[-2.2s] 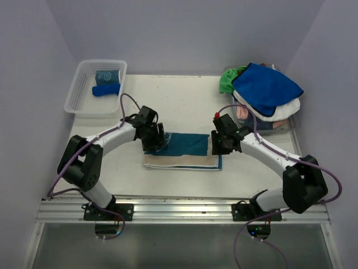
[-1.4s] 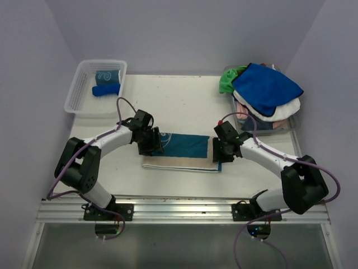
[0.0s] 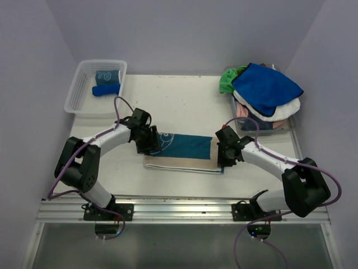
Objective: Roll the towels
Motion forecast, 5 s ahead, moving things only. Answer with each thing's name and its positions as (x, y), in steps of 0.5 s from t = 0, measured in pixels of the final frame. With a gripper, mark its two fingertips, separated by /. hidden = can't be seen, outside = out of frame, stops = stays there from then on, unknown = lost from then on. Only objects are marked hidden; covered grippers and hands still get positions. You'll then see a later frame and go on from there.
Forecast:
teal and beige towel: (184, 153) (184, 153) (184, 153) (184, 153) (184, 153) (184, 153) (185, 154) (185, 154) (184, 148) (183, 143) (180, 139)
robot's left gripper: (150, 153)/(161, 149) (150, 153)/(161, 150) (150, 153)/(161, 150) (151, 153)/(161, 150) (151, 153)/(161, 150) (151, 153)/(161, 150) (151, 151)/(162, 148) (157, 139)/(167, 136) (151, 145)/(161, 142) (146, 150)/(157, 147) (145, 153)/(155, 150)
robot's right gripper: (219, 165)/(221, 165) (220, 165)/(221, 165) (222, 165)/(222, 165) (220, 164)/(222, 165) (220, 165)/(220, 165) (222, 162)/(222, 162) (224, 168)/(229, 168) (220, 140)/(220, 140) (209, 128)/(209, 128) (198, 114)/(202, 115) (202, 138)/(204, 138)

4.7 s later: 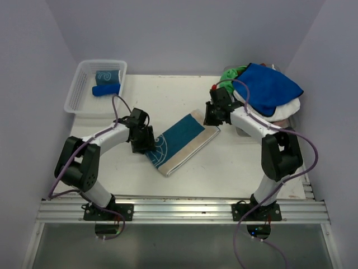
teal and beige towel: (182, 143) (177, 135) (174, 132) (175, 132) (175, 133) (175, 133) (175, 133) (174, 134) (173, 130) (173, 128) (174, 127)
robot's left gripper: (144, 153)/(155, 150) (145, 159)/(155, 156) (151, 153)/(160, 150) (157, 156)/(163, 154) (152, 154)/(160, 152) (150, 162)/(158, 161) (140, 162)/(148, 159) (136, 160)/(146, 157) (142, 162)/(152, 157) (145, 158)/(154, 153) (149, 146)/(158, 141)
robot's right gripper: (204, 124)/(206, 124) (195, 126)/(197, 126) (194, 124)/(196, 124) (184, 160)/(184, 160) (186, 156)/(186, 156) (187, 160)/(187, 160) (173, 169)/(179, 162) (173, 165)/(174, 162) (170, 156)/(170, 155) (166, 152)/(166, 152) (166, 146)/(166, 146)

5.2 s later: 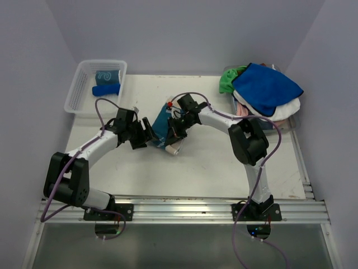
teal and beige towel: (174, 126) (174, 123) (175, 119) (176, 118) (174, 117) (172, 120) (167, 128) (167, 137) stops
robot's left gripper: (147, 145)/(158, 139) (149, 138)/(160, 132) (153, 129)/(162, 123) (154, 125)/(163, 120) (149, 125)/(157, 118) (148, 125)/(153, 121) (148, 143)/(150, 142) (143, 156)/(145, 155) (143, 158)/(144, 157) (142, 158)/(144, 157) (134, 163)/(145, 154)
robot's right gripper: (166, 146)/(166, 146) (166, 139)/(166, 139) (168, 134)/(168, 134) (168, 133)/(173, 134) (170, 132)/(179, 132) (169, 124)/(172, 124) (174, 135)/(179, 134) (158, 164)/(168, 152) (150, 172)/(157, 158) (151, 167)/(154, 162) (151, 164)/(152, 163)

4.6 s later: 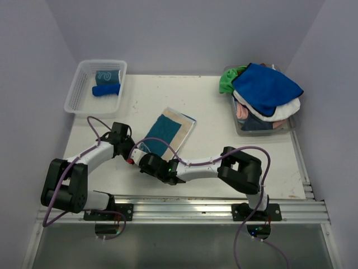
robot's left gripper: (142, 158)/(144, 157) (132, 162)/(143, 153) (129, 157)/(140, 147) (135, 152)/(137, 150) (140, 151)/(142, 150) (141, 152)/(142, 151) (141, 149)/(142, 148) (139, 147)/(143, 145) (143, 146)/(148, 143) (147, 145)/(151, 142) (147, 145)/(151, 142)
robot's right gripper: (152, 165)/(153, 164) (153, 162)/(153, 162) (154, 162)/(155, 162) (157, 162)/(157, 162) (158, 162)/(158, 162) (158, 159)/(164, 157) (160, 158)/(161, 157) (165, 158)/(166, 157) (165, 157)/(166, 156) (165, 156)/(169, 153) (159, 160)/(166, 149)

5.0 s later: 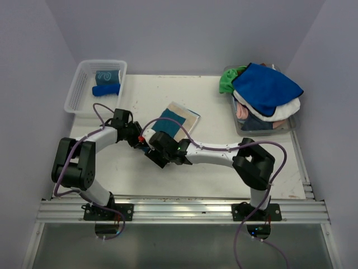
teal and beige towel: (171, 133) (171, 133) (170, 134) (170, 137) (171, 138) (172, 139) (172, 140) (172, 140) (171, 140) stops
robot's left gripper: (147, 145)/(151, 142) (147, 144)/(151, 141) (141, 145)/(153, 137) (133, 143)/(146, 134) (141, 158)/(154, 148) (148, 155)/(152, 150) (150, 153)/(150, 153) (150, 153)/(150, 153) (144, 157)/(152, 148) (138, 151)/(147, 141) (142, 150)/(150, 141)
robot's right gripper: (159, 160)/(166, 149) (160, 158)/(164, 150) (160, 155)/(162, 153) (162, 160)/(164, 158) (163, 160)/(165, 159) (163, 162)/(169, 160) (158, 167)/(166, 155) (159, 168)/(164, 155) (161, 160)/(161, 160) (159, 159)/(159, 159) (161, 155)/(161, 155)

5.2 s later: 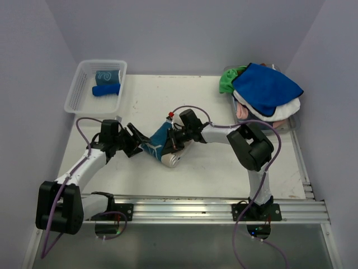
robot's left gripper: (142, 149)/(150, 140) (148, 143)/(156, 135) (151, 141)/(159, 133) (152, 140)/(160, 132) (152, 140)/(160, 133) (152, 140)/(160, 133) (152, 140)/(160, 133) (152, 140)/(161, 131) (145, 135)/(156, 124) (144, 141)/(155, 130) (154, 147)/(164, 137)
robot's right gripper: (162, 155)/(162, 155) (162, 157)/(162, 157) (161, 156)/(165, 156) (161, 155)/(170, 149) (160, 155)/(169, 146) (157, 160)/(165, 150) (162, 156)/(171, 147) (166, 154)/(171, 150) (169, 151)/(170, 150) (171, 149)/(172, 150) (172, 150)/(173, 150)

